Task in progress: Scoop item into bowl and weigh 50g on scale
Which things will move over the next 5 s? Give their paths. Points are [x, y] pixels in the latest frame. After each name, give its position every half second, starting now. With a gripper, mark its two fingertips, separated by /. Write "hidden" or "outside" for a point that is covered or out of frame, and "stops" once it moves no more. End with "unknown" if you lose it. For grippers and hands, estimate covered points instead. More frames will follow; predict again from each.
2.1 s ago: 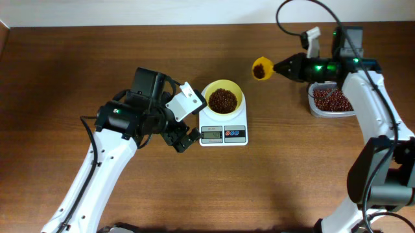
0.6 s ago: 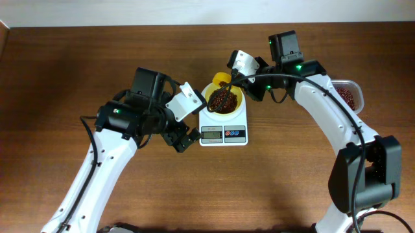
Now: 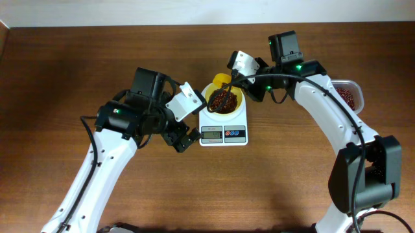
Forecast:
yellow measuring scoop: [228, 82] [228, 82] [229, 82] [227, 83] [235, 65] [261, 40] [318, 46] [336, 67] [355, 88] [356, 89] [353, 86]
robot's right gripper: [233, 83]/[233, 83] [234, 83]/[234, 83] [235, 83]/[235, 83] [235, 83]/[235, 83] [236, 74]/[236, 74] [267, 34]/[267, 34] [330, 46]/[330, 46] [354, 88]/[354, 88] [359, 88]/[359, 88] [361, 89]/[361, 89] [354, 76]/[354, 76]

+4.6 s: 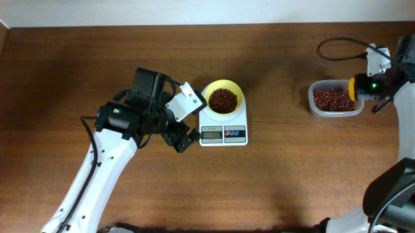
yellow measuring scoop: [357, 89] [351, 85] [346, 81] [344, 87] [340, 94] [336, 100] [334, 105] [333, 109] stops
robot's right gripper: [359, 87]/[359, 87] [354, 79]/[354, 79] [352, 81]/[352, 81] [348, 87]/[348, 87] [339, 97]/[339, 97] [339, 97]/[341, 102] [336, 91]/[344, 109] [335, 85]/[349, 109] [326, 102]/[358, 99] stops

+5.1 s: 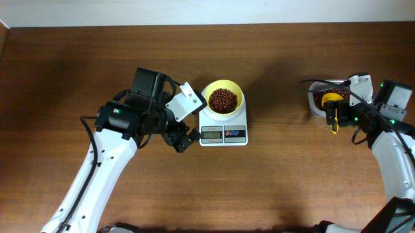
robot's left gripper: [180, 111]/[200, 136] [180, 111]/[200, 136] [181, 111]/[200, 137] [201, 125]/[218, 147] [193, 128]/[217, 144] [158, 109]/[188, 125] [119, 127]/[155, 134] [119, 141]/[152, 142] stops
robot's right gripper: [325, 105]/[357, 101] [325, 105]/[357, 101] [325, 105]/[357, 101] [325, 105]/[357, 101] [325, 105]/[357, 101] [326, 105]/[357, 102] [326, 105]/[357, 102] [326, 105]/[357, 102] [326, 105]/[357, 102] [326, 105]/[357, 102] [331, 93]/[368, 84]

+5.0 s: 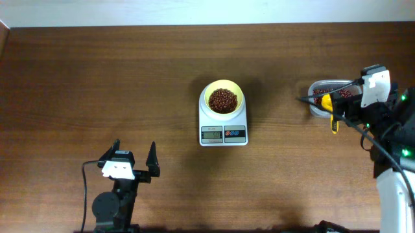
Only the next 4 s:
robot's right gripper: [331, 93]/[368, 84] [315, 112]/[355, 101] [310, 135]/[347, 132] [308, 139]/[342, 141] stops

